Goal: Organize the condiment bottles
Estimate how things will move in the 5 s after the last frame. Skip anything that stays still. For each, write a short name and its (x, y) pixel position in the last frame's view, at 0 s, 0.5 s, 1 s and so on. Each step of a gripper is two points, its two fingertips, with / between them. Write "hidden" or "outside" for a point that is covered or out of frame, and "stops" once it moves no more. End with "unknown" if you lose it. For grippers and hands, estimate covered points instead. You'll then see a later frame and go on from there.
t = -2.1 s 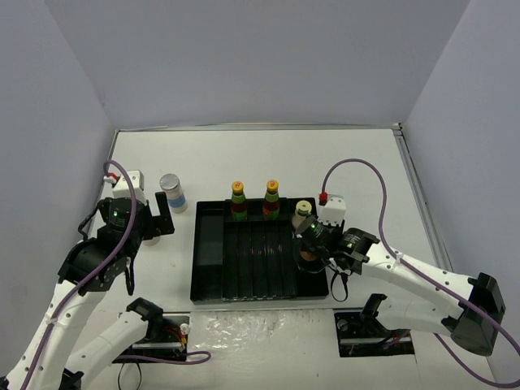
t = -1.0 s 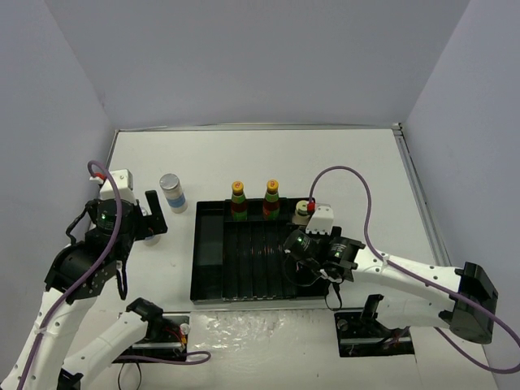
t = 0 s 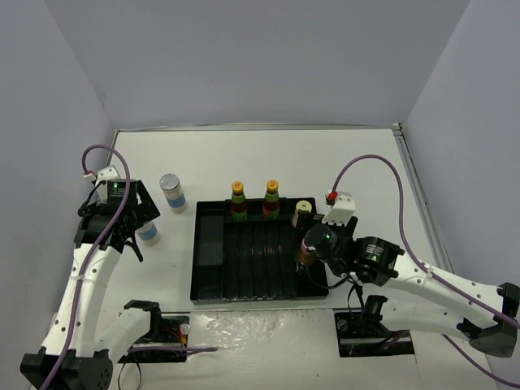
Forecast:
silver-lidded shaker with blue label: (145, 226) (145, 226) (145, 226) (145, 225) (144, 224) (148, 218) (182, 204) (200, 201) (210, 210) stops
robot's left gripper: (119, 226)/(149, 210) (128, 226)/(156, 210) (127, 227)/(152, 210) (136, 224)/(152, 214) (138, 227)/(151, 217) (138, 219)/(154, 210) (176, 202)/(193, 199) (196, 196)/(212, 194) (206, 205)/(221, 204) (208, 205)/(223, 203) (197, 206)/(223, 204)

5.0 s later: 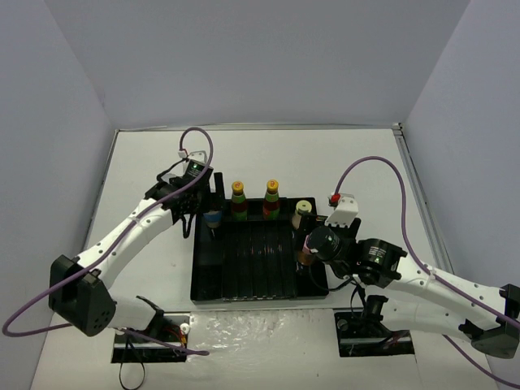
silver-lidded shaker with blue label: (173, 193) (173, 193) (173, 193) (173, 193) (173, 193) (170, 188) (175, 191) (185, 221) (199, 236) (207, 242) (209, 246)
robot's left gripper: (196, 206)/(222, 203) (170, 180)/(199, 171) (161, 185)/(188, 175) (161, 198)/(187, 188) (170, 197)/(184, 191) (164, 193)/(178, 188) (167, 197)/(183, 192) (177, 228)/(193, 226) (191, 242)/(207, 242) (199, 246)/(215, 245) (204, 251)/(219, 250)

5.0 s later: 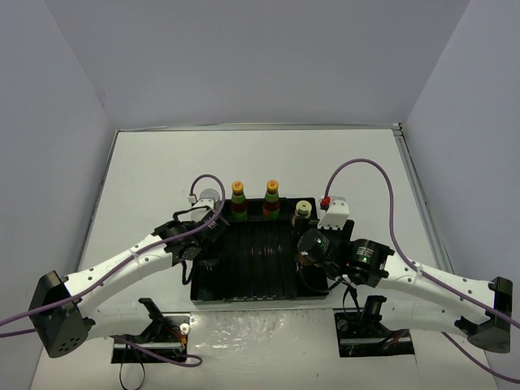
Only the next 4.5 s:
robot's left gripper: (204, 251)/(219, 250) (204, 251)/(223, 250) (201, 251)/(225, 250) (199, 235)/(225, 235) (181, 220)/(209, 222) (170, 207)/(199, 211) (161, 199)/(192, 203) stops
robot's right gripper: (295, 239)/(325, 244) (295, 239)/(325, 244) (295, 239)/(325, 244) (295, 239)/(325, 244) (295, 236)/(326, 242) (297, 218)/(329, 224) (312, 195)/(345, 203) (315, 192)/(349, 199) (317, 186)/(351, 192) (316, 187)/(350, 193)

